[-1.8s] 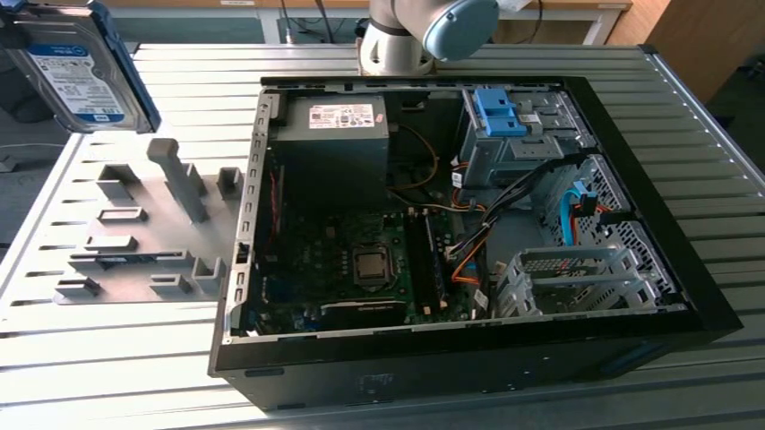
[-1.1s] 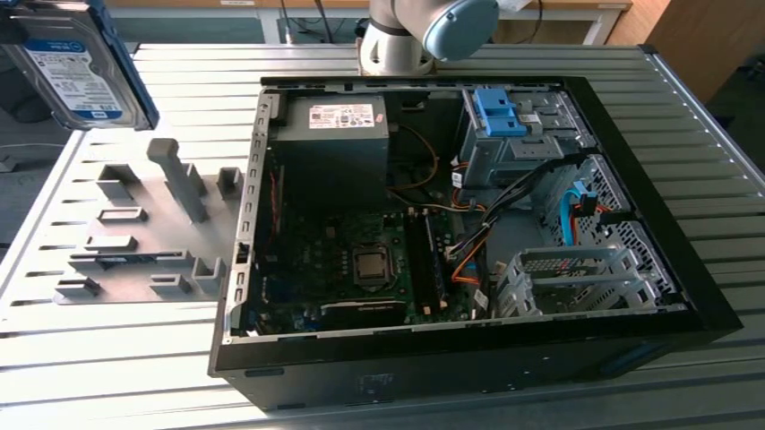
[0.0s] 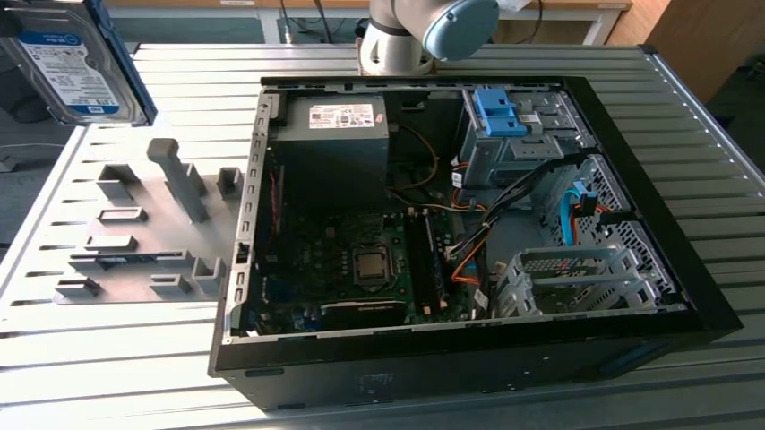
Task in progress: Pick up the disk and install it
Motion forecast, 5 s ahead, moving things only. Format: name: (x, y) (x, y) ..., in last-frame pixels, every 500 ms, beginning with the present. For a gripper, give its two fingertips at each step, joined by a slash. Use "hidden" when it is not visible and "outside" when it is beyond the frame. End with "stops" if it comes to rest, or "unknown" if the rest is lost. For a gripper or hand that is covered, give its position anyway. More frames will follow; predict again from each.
hard disk in blue caddy: (75, 61) (74, 58) (72, 55) (69, 51) (66, 42) (63, 33) (59, 27) (56, 21) (54, 16) stops
gripper: (34, 26)/(21, 41) (33, 24)/(19, 38) (31, 21)/(17, 35) (27, 15)/(13, 29) (21, 5)/(6, 19) outside outside outside outside outside outside

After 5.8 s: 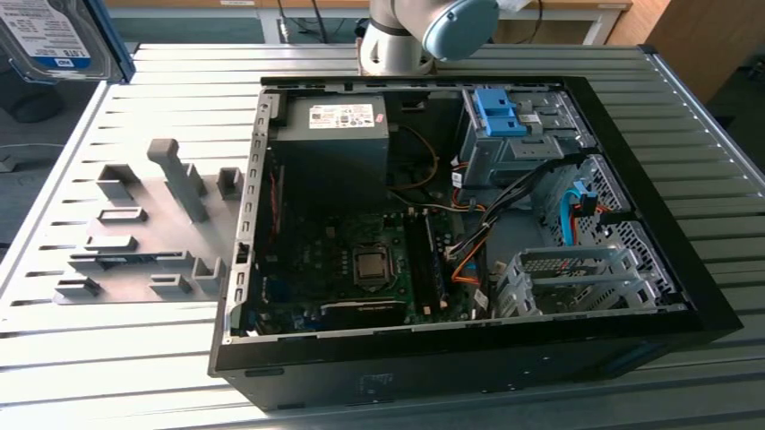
hard disk in blue caddy: (50, 10) (53, 10) (55, 10) (56, 10) (58, 10) (60, 10) (61, 10) stops

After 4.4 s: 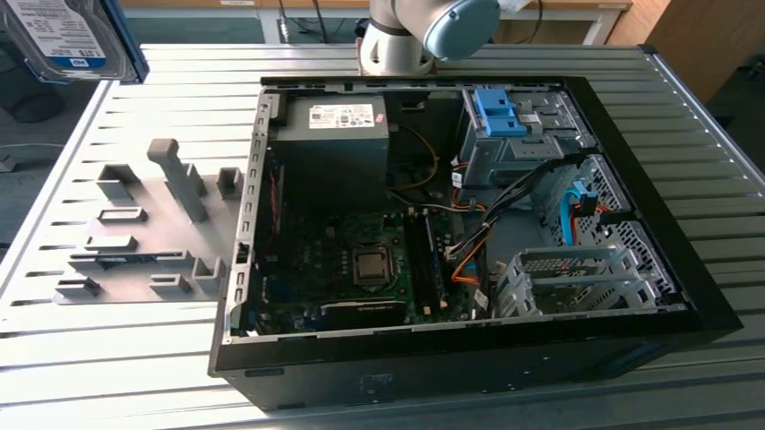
hard disk in blue caddy: (66, 10) (67, 10) (68, 10) (70, 10) (71, 10) (73, 10) (75, 10) (77, 10) (80, 10) (85, 10) (87, 10)

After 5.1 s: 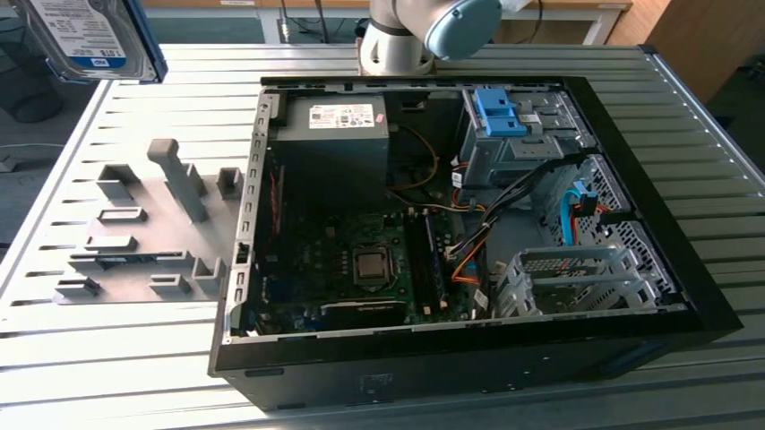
hard disk in blue caddy: (87, 10) (87, 10) (87, 10) (87, 10) (90, 10) (95, 10) (99, 10) (105, 10) (111, 10) (116, 10) (121, 10)

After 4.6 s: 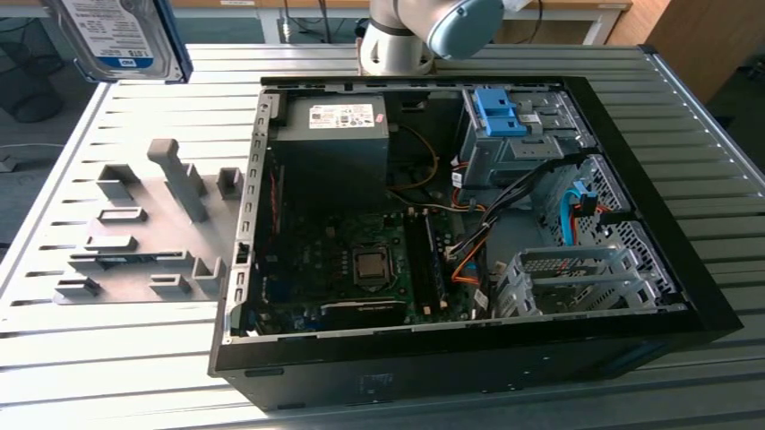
hard disk in blue caddy: (117, 10) (122, 10) (129, 10) (136, 10) (143, 10) (150, 10) (159, 10) (166, 10) (173, 10) (180, 10) (187, 10)

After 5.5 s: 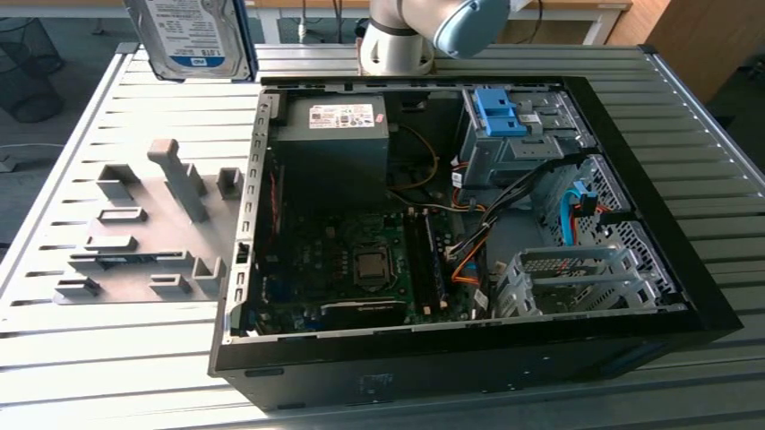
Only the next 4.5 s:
hard disk in blue caddy: (194, 10) (201, 10) (211, 10) (220, 10) (229, 10) (238, 10) (245, 10) (249, 10) (254, 10) (259, 10)

